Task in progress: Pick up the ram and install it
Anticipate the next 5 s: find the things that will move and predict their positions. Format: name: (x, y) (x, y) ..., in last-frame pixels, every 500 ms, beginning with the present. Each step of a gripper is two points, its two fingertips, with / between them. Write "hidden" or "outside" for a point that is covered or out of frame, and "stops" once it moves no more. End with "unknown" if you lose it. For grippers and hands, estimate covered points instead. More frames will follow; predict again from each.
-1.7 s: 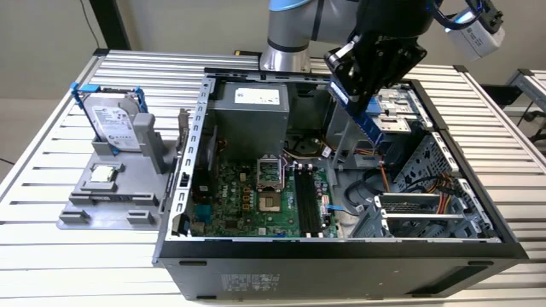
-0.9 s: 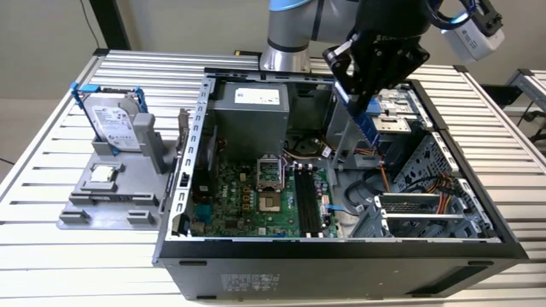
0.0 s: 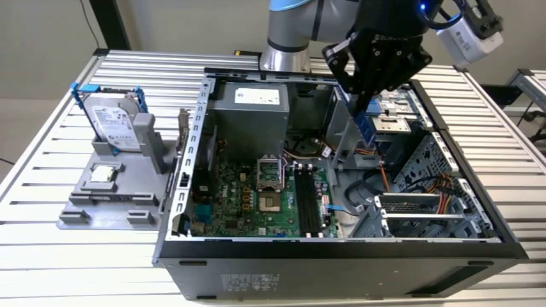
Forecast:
blue RAM stick: (357, 116) (357, 116) (357, 116) (357, 117) (357, 117) (356, 118) (356, 119) (355, 122) (355, 125) (354, 127) (353, 130)
gripper: (356, 111)/(356, 111) (356, 112)/(356, 112) (356, 112)/(356, 112) (356, 112)/(356, 112) (356, 112)/(356, 112) (356, 113)/(356, 113) (355, 114)/(355, 114) (354, 116)/(354, 116) (353, 119)/(353, 119) stops

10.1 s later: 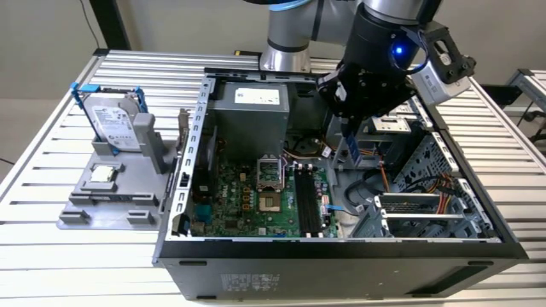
blue RAM stick: (349, 140) (348, 142) (348, 144) (347, 146) (347, 147) (346, 149) (346, 151) (345, 153) (344, 155) stops
gripper: (348, 132)/(348, 132) (347, 134)/(347, 134) (347, 137)/(347, 137) (346, 139)/(346, 139) (346, 140)/(346, 140) (345, 142)/(345, 142) (344, 144)/(344, 144) (344, 146)/(344, 146) (343, 148)/(343, 148) stops

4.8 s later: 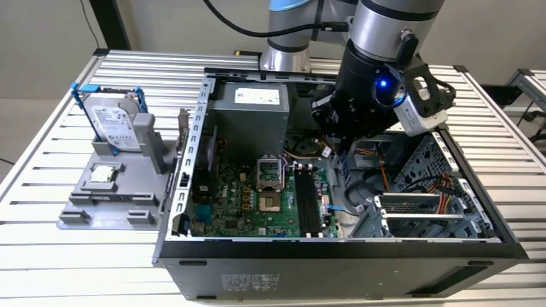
blue RAM stick: (342, 158) (341, 160) (340, 161) (338, 163) (337, 165) (336, 168) (334, 171) (333, 173) (332, 176) (330, 178) (329, 180)
gripper: (341, 150)/(341, 150) (341, 151)/(341, 151) (341, 151)/(341, 151) (340, 153)/(340, 153) (338, 156)/(338, 156) (336, 159)/(336, 159) (335, 163)/(335, 163) (332, 166)/(332, 166) (331, 169)/(331, 169) (329, 172)/(329, 172) (328, 174)/(328, 174)

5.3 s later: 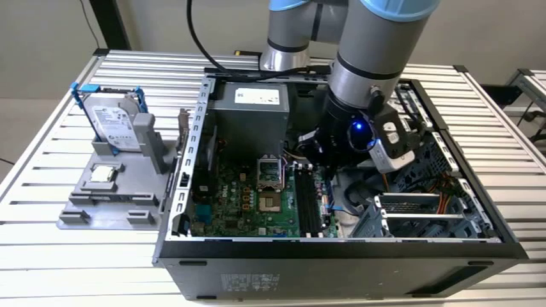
blue RAM stick: (328, 182) (327, 184) (325, 186) (324, 188) (323, 190) (323, 191) (322, 193) stops
gripper: (327, 176)/(327, 176) (325, 180)/(325, 180) (324, 184)/(324, 184) (323, 187)/(323, 187) (322, 189)/(322, 189) (322, 191)/(322, 191) (321, 193)/(321, 193) stops

